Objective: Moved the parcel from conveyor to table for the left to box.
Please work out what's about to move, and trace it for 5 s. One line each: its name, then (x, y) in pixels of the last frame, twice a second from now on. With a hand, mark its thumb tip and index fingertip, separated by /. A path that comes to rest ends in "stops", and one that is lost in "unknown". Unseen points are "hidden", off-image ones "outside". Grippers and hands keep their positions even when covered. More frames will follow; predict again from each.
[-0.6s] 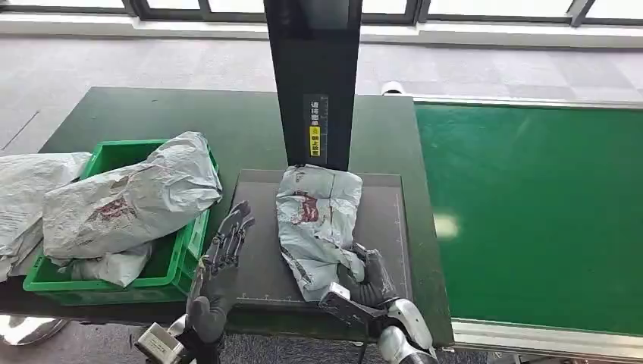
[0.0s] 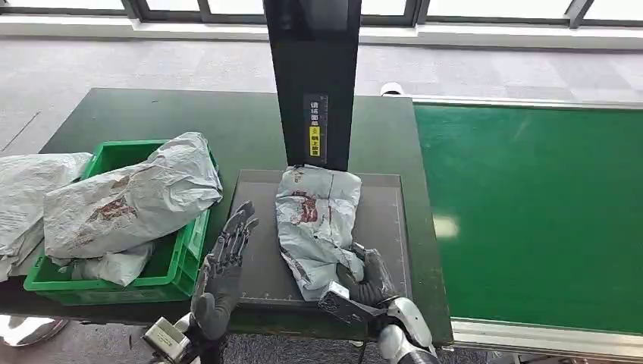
grey plastic parcel with red print: (318, 231) (319, 236) (320, 240) (321, 243) (321, 242) (307, 233) (272, 212) (237, 191) (200, 177) (167, 166) (150, 169)
large grey plastic parcel with red print: (134, 202) (133, 202) (132, 201) (132, 201) (132, 201) (132, 201) (132, 201) (132, 201) (130, 202) (127, 204) (117, 207)
left robot hand: (207, 297)/(249, 203) (253, 296)/(277, 211) (300, 295)/(304, 218) (338, 294)/(330, 228) (345, 293)/(349, 248) (335, 279)/(344, 248) (297, 244)/(306, 220) (259, 209)/(267, 192) (215, 178)/(214, 161) (181, 154)/(173, 138) (194, 162)/(184, 143)
right robot hand: (340, 268)/(353, 244) (349, 279)/(376, 229) (358, 289)/(400, 214) (366, 298)/(422, 202) (371, 298)/(434, 201) (376, 297)/(445, 198) (380, 293)/(451, 192) (385, 289)/(457, 187) (387, 287)/(462, 187) (388, 287)/(465, 187) (384, 290)/(457, 189)

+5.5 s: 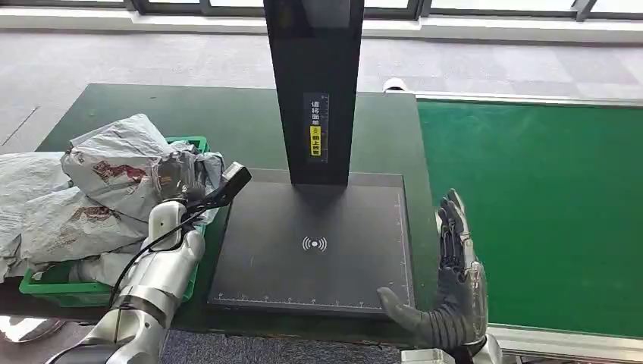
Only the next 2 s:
left robot hand: (202, 168)/(191, 148) (194, 166)/(178, 145) (177, 146)/(125, 113) (155, 134)/(84, 97) (166, 169)/(156, 113)
right robot hand: (382, 292)/(453, 190) (375, 295)/(440, 190) (380, 289)/(450, 184) (383, 285)/(457, 182) (395, 280)/(476, 180)

